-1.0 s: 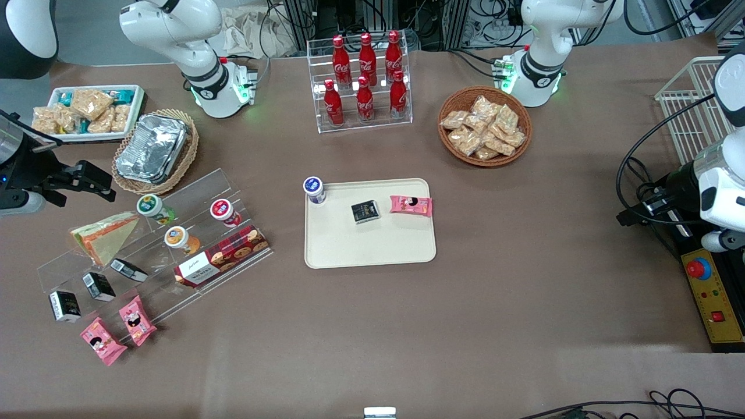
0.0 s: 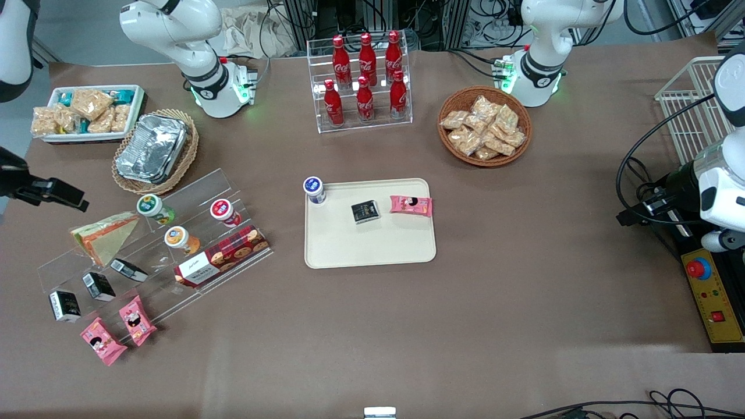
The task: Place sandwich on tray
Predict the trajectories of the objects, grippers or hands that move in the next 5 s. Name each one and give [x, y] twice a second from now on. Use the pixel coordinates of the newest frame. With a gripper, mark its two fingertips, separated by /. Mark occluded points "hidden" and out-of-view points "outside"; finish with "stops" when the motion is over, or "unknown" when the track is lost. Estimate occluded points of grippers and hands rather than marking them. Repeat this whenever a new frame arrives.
wrapped triangular sandwich: [106, 236] [106, 236] [106, 236] [106, 236] [108, 235] [107, 231] [99, 223] [163, 214] [267, 208] [337, 225] [360, 235]
gripper: [45, 202]/[87, 207] [43, 206]/[76, 224] [61, 227]/[89, 246] [74, 232]/[100, 251] [85, 240]/[106, 255] [92, 243]/[103, 250] [69, 230]/[76, 234] [143, 227]/[149, 233] [259, 210]/[264, 217] [332, 226]/[335, 233] [356, 233]/[358, 240]

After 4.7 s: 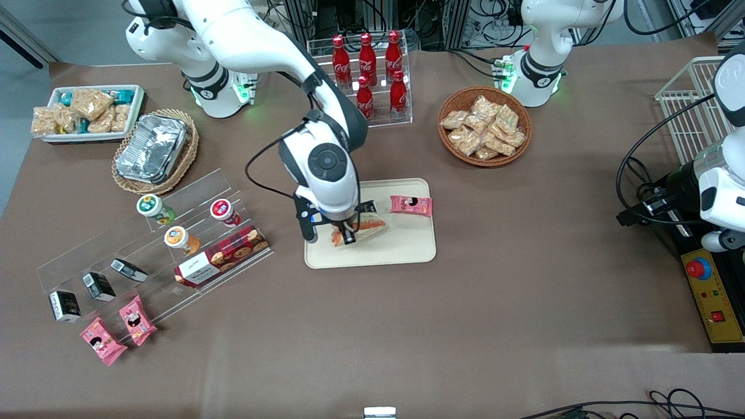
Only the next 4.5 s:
wrapped triangular sandwich: [359, 230] [361, 236] [363, 242] stops
gripper: [345, 228]/[347, 235] [356, 237]/[357, 244] [351, 244]/[352, 251] [346, 240]/[351, 260] [344, 233]/[354, 260] [339, 213]/[356, 239] [318, 186]/[346, 207] [249, 168]/[286, 178] [152, 184]/[194, 181] [83, 195]/[127, 193]

